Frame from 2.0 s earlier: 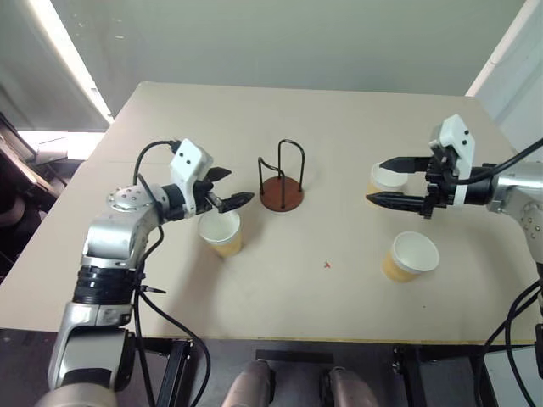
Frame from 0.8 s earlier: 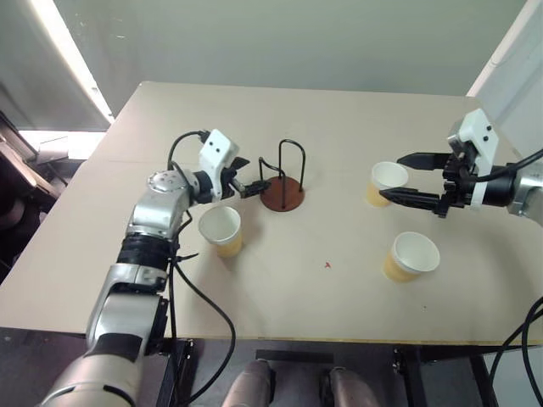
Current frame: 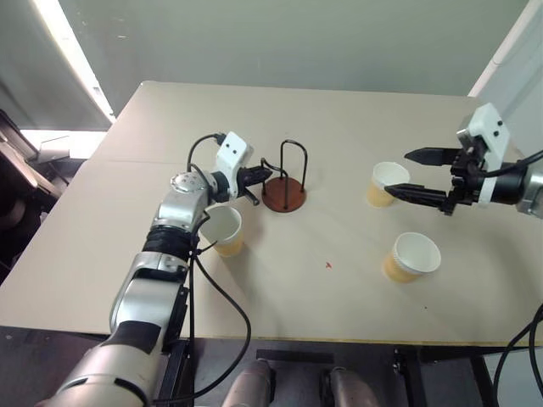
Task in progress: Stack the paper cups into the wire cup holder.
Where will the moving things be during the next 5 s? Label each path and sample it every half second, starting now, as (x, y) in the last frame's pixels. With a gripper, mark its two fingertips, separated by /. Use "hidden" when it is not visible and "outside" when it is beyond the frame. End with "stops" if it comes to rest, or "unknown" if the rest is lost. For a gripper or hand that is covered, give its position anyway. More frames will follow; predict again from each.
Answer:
wire cup holder with round wooden base: (283, 181) (311, 186) (317, 249) (331, 254) stops
yellow and white paper cup: (387, 184) (387, 184) (387, 184) (387, 184) (387, 184) (387, 184) (387, 181) (390, 167) (385, 160) (357, 186) (346, 214)
left gripper: (271, 170)/(272, 173) (295, 170)/(297, 173) (311, 222)/(311, 226) (318, 218)/(317, 236) (297, 184)/(298, 222) (274, 155)/(283, 194) (265, 161)/(273, 201) (261, 159)/(267, 199) (259, 164)/(263, 205) (262, 173)/(264, 214) (263, 175)/(262, 218)
right gripper: (404, 156)/(384, 188) (417, 165)/(397, 198) (436, 180)/(422, 220) (427, 180)/(413, 222) (407, 172)/(394, 212) (387, 166)/(377, 203) (387, 170)/(382, 202) (390, 165)/(384, 181) (386, 165)/(379, 176) (358, 194)/(353, 208) (348, 222)/(345, 235)

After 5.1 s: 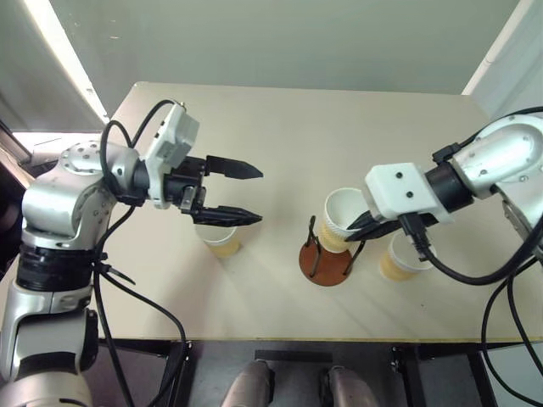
yellow and white paper cup: (344, 220) (333, 242) (333, 242) (333, 242) (333, 242) (333, 242) (333, 242) (333, 242) (336, 243) (342, 240) (340, 241)
yellow and white paper cup: (221, 232) (221, 232) (221, 232) (224, 229) (228, 226) (232, 222) (285, 159) (333, 184) (344, 205) (346, 205) (345, 225)
left gripper: (263, 176)/(262, 218) (261, 179)/(262, 222) (243, 199)/(240, 246) (237, 209)/(235, 245) (237, 219)/(236, 240) (237, 228)/(238, 235) (283, 159)/(287, 172) (329, 183)/(332, 197) (340, 206)/(341, 217) (343, 209)/(342, 219) (347, 192)/(338, 216)
right gripper: (347, 228)/(344, 240) (330, 181)/(336, 224) (371, 142)/(368, 178) (380, 156)/(383, 194) (385, 166)/(393, 210) (389, 176)/(403, 226) (385, 181)/(400, 230) (400, 203)/(411, 250) (419, 191)/(428, 240) (421, 191)/(428, 241) (420, 197)/(425, 244)

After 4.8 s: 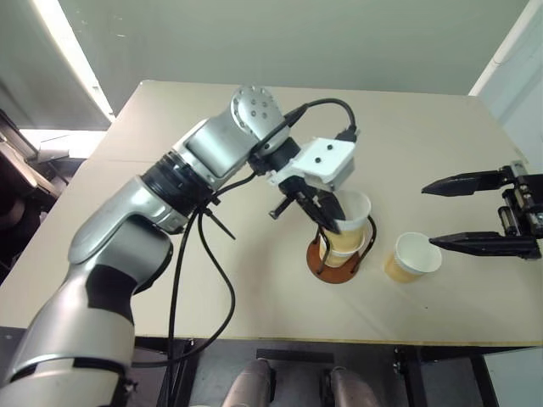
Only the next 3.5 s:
yellow and white paper cup: (346, 221) (343, 230) stops
yellow and white paper cup: (411, 256) (411, 256) (410, 255) (408, 253) (404, 234) (394, 193) (365, 196) (351, 214)
left gripper: (345, 220)/(339, 233) (349, 151)/(336, 191) (320, 125)/(311, 175) (297, 142)/(294, 191) (283, 156)/(277, 204) (270, 169)/(260, 218) (268, 178)/(259, 227) (267, 180)/(258, 230)
right gripper: (421, 191)/(428, 240) (418, 207)/(420, 250) (411, 231)/(411, 266) (409, 245)/(408, 266) (411, 236)/(403, 249) (407, 198)/(395, 213) (378, 201)/(369, 216) (357, 220)/(358, 236)

